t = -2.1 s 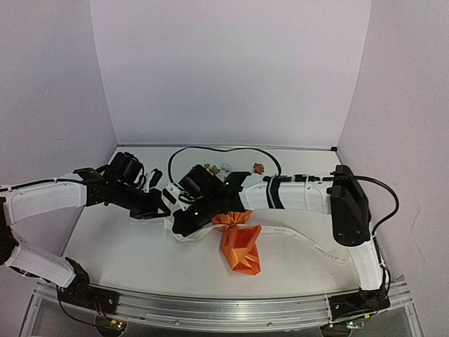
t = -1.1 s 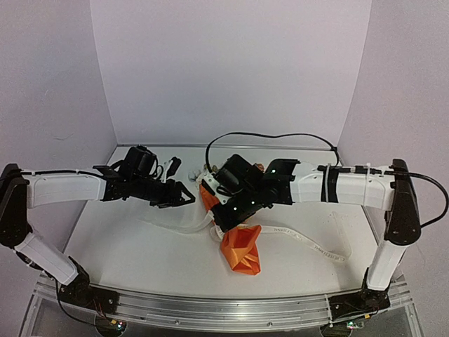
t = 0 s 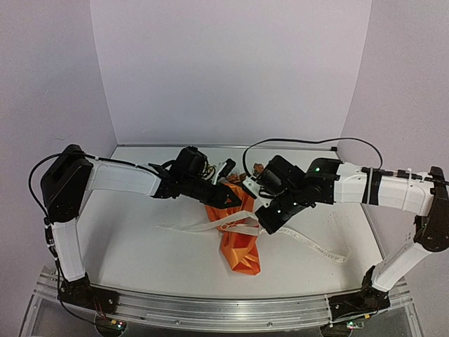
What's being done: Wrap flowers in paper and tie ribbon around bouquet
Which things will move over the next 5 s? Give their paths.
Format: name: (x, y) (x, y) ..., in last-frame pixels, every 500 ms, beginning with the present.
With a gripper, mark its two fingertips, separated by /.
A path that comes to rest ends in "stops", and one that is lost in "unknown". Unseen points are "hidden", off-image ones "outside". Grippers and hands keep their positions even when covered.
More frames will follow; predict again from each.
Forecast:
white printed ribbon: (271, 232) (272, 233) (272, 235) (273, 235) (272, 235) (271, 235) (266, 232) (252, 226) (237, 219) (234, 217) (233, 216)
left gripper: (241, 201)/(241, 204) (244, 209)/(243, 212) (246, 217)/(245, 220) (248, 222)/(246, 225) (247, 224)/(246, 227) (247, 226)/(246, 229) (246, 223)/(244, 226) (242, 211)/(241, 214) (233, 191)/(232, 194) (232, 185)/(230, 188) (232, 186)/(231, 189)
right gripper: (260, 224)/(264, 228) (262, 229)/(266, 234) (264, 235)/(269, 240) (274, 240)/(279, 246) (297, 244)/(304, 251) (320, 249)/(330, 257) (322, 240)/(332, 248) (281, 203)/(287, 208) (240, 170)/(242, 173) (220, 166)/(222, 170) (217, 169)/(219, 172)

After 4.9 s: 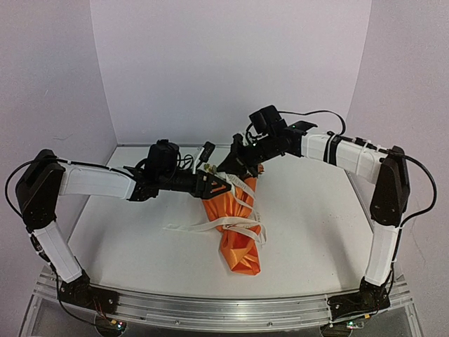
white printed ribbon: (233, 216) (233, 217) (233, 219) (232, 219) (232, 219) (232, 218) (228, 214) (230, 219) (235, 226) (241, 231) (247, 233)
left gripper: (232, 186)/(231, 190) (232, 186)/(231, 189) (230, 185)/(229, 189) (227, 184)/(226, 187) (225, 181)/(224, 184) (222, 178)/(221, 181) (213, 184)/(213, 187) (239, 215)/(237, 218) (262, 255)/(259, 258) (281, 279)/(277, 283) (295, 290)/(291, 295)
right gripper: (217, 168)/(219, 172) (216, 172)/(218, 175) (228, 179)/(240, 186) (245, 193)/(262, 202) (256, 212)/(266, 219) (267, 231)/(269, 235) (263, 214)/(265, 218) (255, 204)/(256, 207) stops

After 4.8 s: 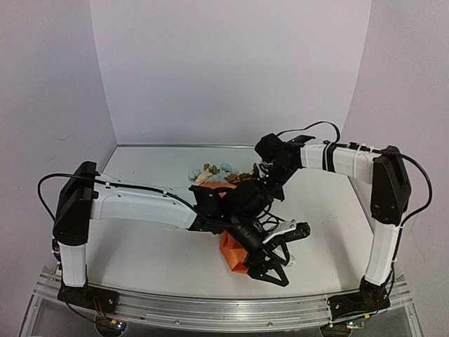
left gripper: (288, 282)/(285, 286) (302, 300)/(299, 304) (298, 277)/(295, 281) (262, 222)/(260, 226) (242, 200)/(240, 204) (239, 199)/(237, 202) (235, 192)/(234, 195) (232, 186)/(231, 189) (231, 185)/(230, 189) (224, 187)/(223, 190) (212, 190)/(211, 193)
right gripper: (253, 202)/(255, 205) (252, 201)/(254, 204) (252, 201)/(254, 204) (251, 201)/(253, 204) (242, 196)/(244, 199) (237, 199)/(239, 202) (238, 209)/(240, 213) (239, 218)/(241, 221) (237, 218)/(239, 221) (237, 223)/(239, 227) (240, 234)/(243, 237)

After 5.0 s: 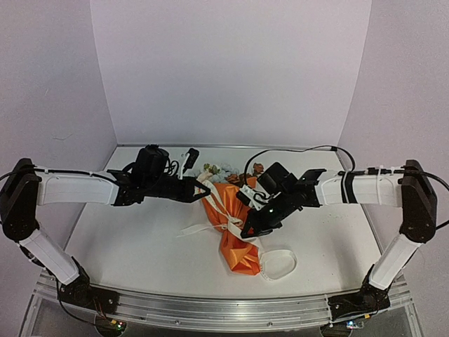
white printed ribbon: (243, 237) (241, 240) (242, 241) (243, 245) (244, 246) (245, 247) (246, 247) (246, 247) (245, 247) (244, 246) (244, 243)
left gripper: (211, 190)/(210, 193) (194, 206)/(193, 209) (196, 211)/(195, 214) (190, 200)/(189, 203) (206, 190)/(205, 193) (223, 192)/(222, 195) (232, 198)/(230, 201) (239, 205)/(237, 209) (241, 214)/(239, 217) (240, 220)/(237, 223) (237, 219)/(234, 221)
right gripper: (241, 235)/(243, 238) (241, 230)/(243, 234) (238, 228)/(240, 231) (234, 232)/(236, 235) (235, 233)/(237, 236) (242, 241)/(245, 244) (249, 243)/(251, 247) (250, 242)/(253, 245) (249, 240)/(252, 243) (246, 237)/(249, 240) (241, 231)/(243, 235)

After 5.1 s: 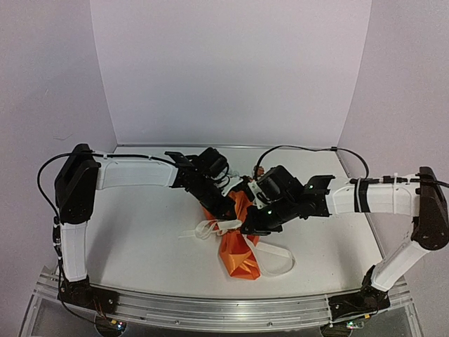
orange-wrapped flower bouquet: (232, 216) (231, 213) (231, 210) (233, 209) (227, 206) (225, 202) (230, 205) (238, 209) (246, 213) stops
white printed ribbon: (244, 243) (243, 240) (242, 238) (242, 236) (240, 235) (239, 232) (242, 234) (247, 238) (251, 242) stops
left gripper: (237, 218)/(234, 221) (236, 214)/(234, 217) (236, 211)/(234, 213) (234, 207)/(232, 210) (230, 205)/(228, 208) (227, 206)/(225, 209) (232, 208)/(230, 211) (239, 210)/(237, 213) (246, 212)/(243, 215) (245, 214)/(243, 217) (244, 216)/(242, 219)
right gripper: (240, 230)/(242, 234) (235, 226)/(237, 229) (231, 221)/(233, 225) (229, 216)/(231, 220) (222, 216)/(224, 220) (222, 211)/(224, 214) (228, 214)/(230, 218) (235, 220)/(237, 224) (242, 226)/(244, 230) (244, 227)/(246, 230) (246, 227)/(248, 231)

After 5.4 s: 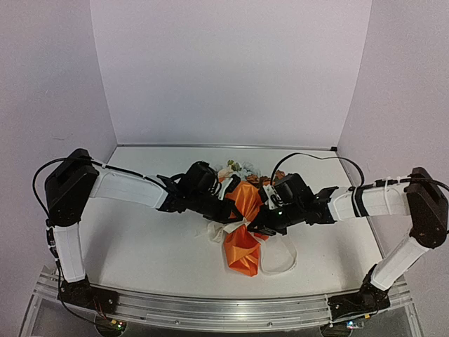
white printed ribbon: (251, 243) (250, 241) (250, 239) (249, 237) (248, 237) (250, 233) stops
left gripper: (243, 218)/(241, 220) (242, 212)/(240, 215) (242, 211)/(240, 214) (241, 210)/(239, 212) (241, 213)/(239, 216) (241, 203)/(239, 206) (231, 179)/(230, 183) (230, 192)/(228, 195) (229, 204)/(226, 208) (232, 206)/(228, 210) (235, 204)/(231, 208)
right gripper: (247, 227)/(249, 231) (244, 226)/(246, 229) (236, 223)/(238, 226) (234, 218)/(236, 222) (234, 216)/(236, 219) (233, 210)/(235, 213) stops

